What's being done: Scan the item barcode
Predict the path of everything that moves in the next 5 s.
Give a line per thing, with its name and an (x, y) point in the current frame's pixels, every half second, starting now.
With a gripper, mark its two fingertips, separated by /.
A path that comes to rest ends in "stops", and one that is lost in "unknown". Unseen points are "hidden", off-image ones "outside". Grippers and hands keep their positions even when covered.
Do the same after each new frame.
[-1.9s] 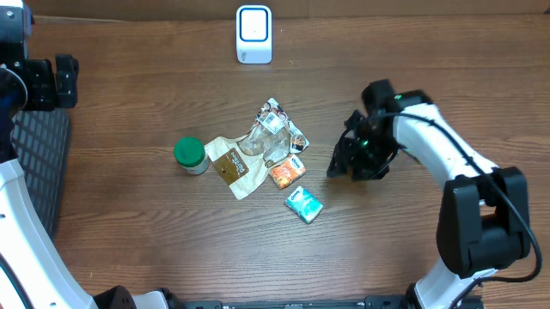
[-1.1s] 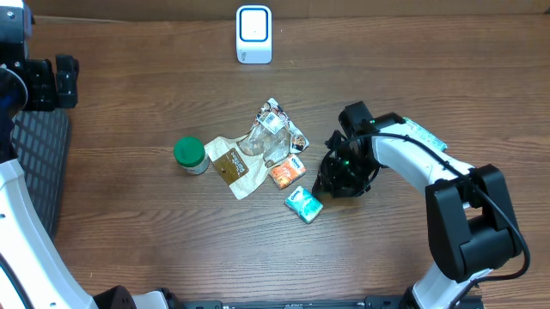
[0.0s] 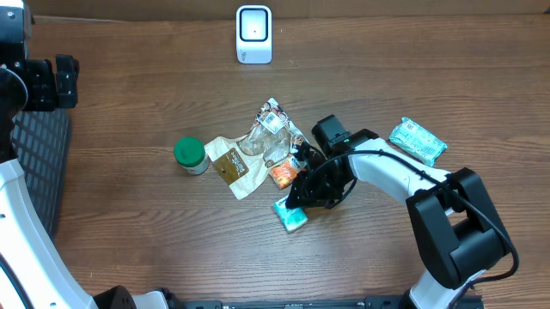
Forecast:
small teal tissue pack: (290, 214) (288, 214) (288, 214) (289, 215) (285, 215) (286, 173) (288, 124) (286, 109) (276, 84) (264, 54) (257, 34)
robot's right gripper: (289, 207)/(299, 206) (297, 200)/(310, 199) (297, 217)/(310, 215) (299, 225)/(308, 225) (297, 227)/(297, 227) (294, 187)/(294, 187) (295, 141)/(295, 141) (295, 129)/(295, 129) (282, 155)/(282, 155) (286, 80)/(286, 80) (272, 20)/(272, 20)

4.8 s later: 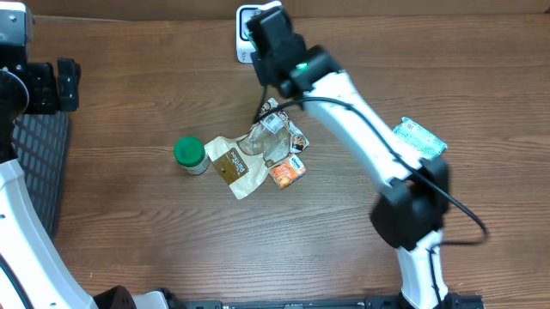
small teal tissue pack: (257, 37) (256, 29) (255, 22) (255, 22) hidden (345, 44) (377, 83) (410, 122) (423, 137) stops
robot's right gripper: (275, 49)/(276, 49) (272, 3)/(272, 3) (271, 25)/(271, 25) (271, 26)/(272, 25) (279, 39)/(279, 39) (369, 76)/(369, 76) (404, 134)/(404, 134) (420, 143)/(422, 144) (407, 152)/(419, 158) (337, 145)/(349, 149) (281, 161)/(298, 161)

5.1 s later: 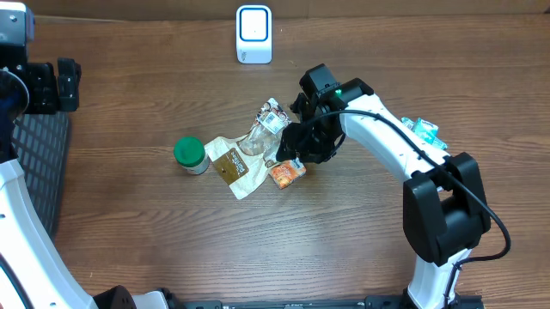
small orange tissue pack: (288, 172) (286, 172) (288, 173) (288, 173) (288, 173) (295, 179) (301, 184) stops
beige pouch with clear window: (259, 149) (259, 149) (259, 149) (259, 149) (259, 149) (265, 151) (271, 152) (274, 153) (274, 153) (265, 153) (262, 154)
robot's right gripper: (279, 159)/(298, 160) (275, 170)/(294, 171) (289, 163)/(304, 165) (288, 147)/(293, 147) (274, 149)/(279, 148) (282, 157)/(284, 157) (328, 164)/(329, 164) (315, 157)/(320, 156) (321, 152)/(326, 153) (305, 154)/(311, 154) (307, 161)/(324, 152)

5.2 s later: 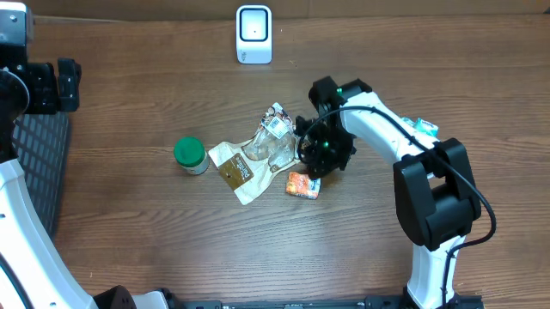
small orange tissue pack: (303, 185) (304, 185) (305, 175) (308, 161) (311, 164) (311, 164) (303, 143) (298, 108) (332, 82) (337, 78) (329, 80)
robot's right gripper: (312, 177)/(321, 172) (306, 189)/(317, 182) (323, 178)/(323, 178) (323, 164)/(325, 165) (323, 165)/(339, 163) (318, 171)/(329, 168) (314, 173)/(314, 173) (313, 113)/(313, 113) (344, 94)/(344, 94) (342, 94)/(342, 94) (338, 98)/(338, 98)

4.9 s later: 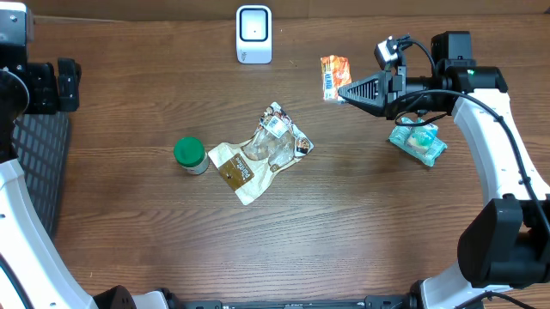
small orange tissue pack: (336, 79) (302, 83) hidden (253, 26) (251, 24) (237, 26) (301, 89) (375, 155) (389, 169) stops
robot's right gripper: (341, 95)/(341, 95) (310, 93)/(310, 93) outside (267, 31)/(267, 31) (265, 29)/(265, 29) (257, 36)/(257, 36) (363, 98)/(363, 98) (386, 162)/(398, 166) (382, 162)/(398, 169) (375, 143)/(389, 150) (372, 111)/(388, 117)

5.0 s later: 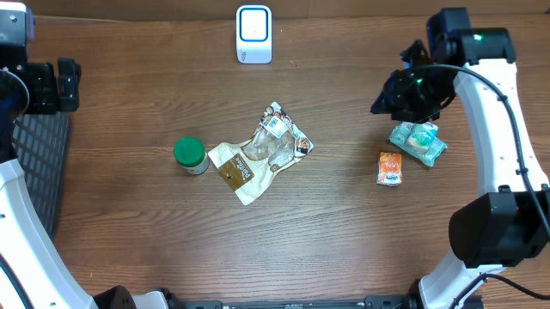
robot's left gripper: outside/(70, 71) outside/(70, 71) outside/(70, 71) outside/(70, 71) (19, 76)/(86, 75) (165, 79)/(166, 79) (216, 112)/(216, 112) (262, 120)/(263, 120) (292, 138)/(292, 138) (294, 139)/(294, 139) (290, 123)/(290, 124)
robot's right gripper: (372, 111)/(388, 117) (355, 117)/(371, 119) (356, 117)/(373, 119) (325, 114)/(352, 117) (313, 124)/(345, 125) (317, 126)/(345, 127) (382, 105)/(411, 115) (383, 104)/(415, 115) stops

